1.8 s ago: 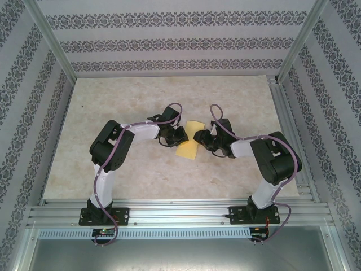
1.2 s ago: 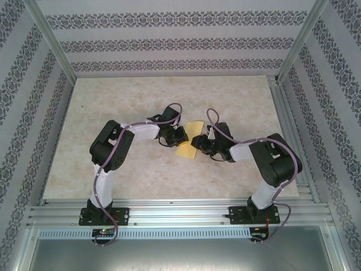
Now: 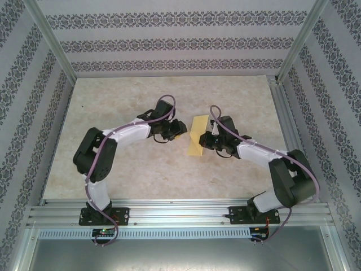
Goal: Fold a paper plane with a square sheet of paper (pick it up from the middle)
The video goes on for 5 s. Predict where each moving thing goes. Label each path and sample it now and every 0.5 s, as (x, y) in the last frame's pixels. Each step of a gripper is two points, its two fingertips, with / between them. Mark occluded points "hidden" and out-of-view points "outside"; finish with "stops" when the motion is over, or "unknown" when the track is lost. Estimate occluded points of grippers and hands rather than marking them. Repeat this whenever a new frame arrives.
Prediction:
yellow paper sheet: (198, 135) hidden hidden (188, 156) stops
robot's left gripper: (180, 136)/(185, 133) (136, 135)/(142, 129) (126, 137)/(130, 130) (163, 148)/(166, 146) (184, 156)/(186, 155) (182, 159)/(183, 158) stops
robot's right gripper: (199, 142)/(199, 142) (207, 145)/(207, 145) (180, 166)/(186, 162) (202, 161)/(211, 162) (203, 165)/(210, 168) (197, 165)/(204, 171) (198, 166)/(205, 172) (197, 164)/(204, 171) (202, 161)/(210, 167) (202, 162)/(209, 167) (201, 162)/(207, 167)

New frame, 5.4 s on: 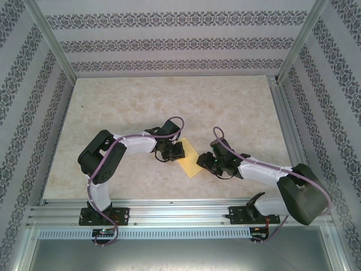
robot's left gripper: (181, 159)/(183, 158) (181, 159)/(183, 158) (182, 156)/(186, 154) (185, 158)/(192, 153) (188, 159)/(194, 154) (187, 160)/(194, 155) (188, 160)/(194, 156) (188, 161)/(192, 158) (187, 160)/(191, 157) stops
robot's right gripper: (198, 163)/(204, 167) (196, 158)/(202, 162) (193, 156)/(198, 160) (191, 157)/(196, 161) (192, 159)/(197, 164) (188, 163)/(193, 167) (186, 161)/(191, 165) (185, 161)/(191, 166) (184, 159)/(191, 166) stops

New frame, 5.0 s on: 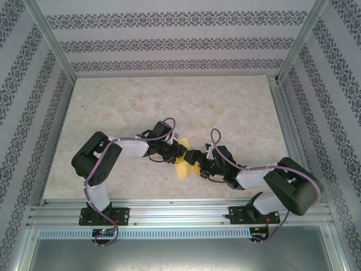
robot's left gripper: (185, 160)/(188, 157) (184, 162)/(188, 159) (183, 168)/(187, 165) (183, 165)/(187, 161) (181, 167)/(188, 161) (183, 165)/(187, 162) (186, 162)/(187, 161) (184, 162)/(184, 162) (177, 158)/(178, 158) stops
robot's right gripper: (182, 157)/(191, 167) (183, 157)/(191, 167) (184, 150)/(191, 161) (184, 150)/(191, 161) (183, 150)/(190, 160) (183, 149)/(190, 159) (183, 149)/(190, 159) (184, 149)/(192, 159) (189, 154)/(201, 161) (186, 164)/(189, 165) (182, 166)/(184, 167)

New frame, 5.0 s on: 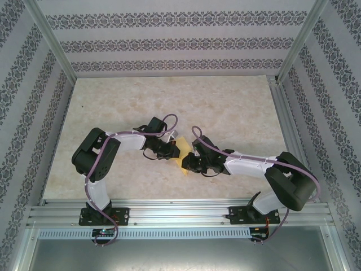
robot's right gripper: (182, 166)/(184, 167) (182, 167)/(184, 168) (182, 169)/(184, 170) (183, 171)/(186, 172) (183, 171)/(186, 172) (180, 173)/(183, 174) (180, 171)/(183, 172) (181, 175)/(184, 176) (186, 159)/(188, 160) (182, 162)/(184, 163) (182, 159)/(184, 160)

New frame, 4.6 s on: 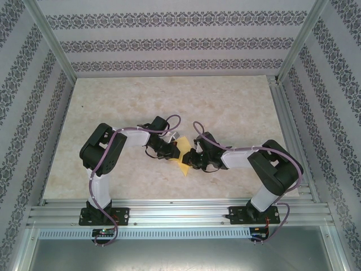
robot's right gripper: (182, 163)/(184, 164) (183, 155)/(185, 156) (185, 158)/(187, 160) (185, 147)/(187, 149) (186, 152)/(188, 153) (187, 144)/(189, 146) (188, 149)/(190, 151) (186, 147)/(189, 148) (188, 154)/(190, 156) (187, 163)/(189, 164) (184, 163)/(187, 164)

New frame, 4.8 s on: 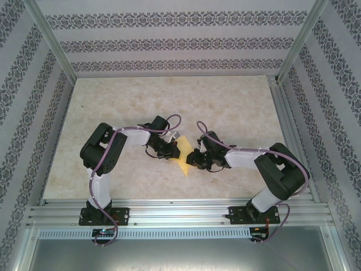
robot's left gripper: (179, 159)/(180, 159) (179, 159)/(180, 159) (179, 159)/(180, 159) (179, 159)/(180, 159) (179, 159)/(180, 159) (179, 159)/(180, 159) (179, 159)/(180, 159) (178, 159)/(180, 159) (172, 145)/(175, 144) (178, 148)/(179, 147) (183, 159)/(183, 159)
robot's right gripper: (186, 163)/(189, 165) (184, 166)/(187, 168) (182, 168)/(185, 170) (180, 171)/(183, 173) (182, 167)/(185, 169) (187, 151)/(190, 152) (186, 150)/(189, 152) (187, 148)/(190, 150) (187, 148)/(192, 150) (194, 155)/(199, 156) (191, 149)/(195, 152)

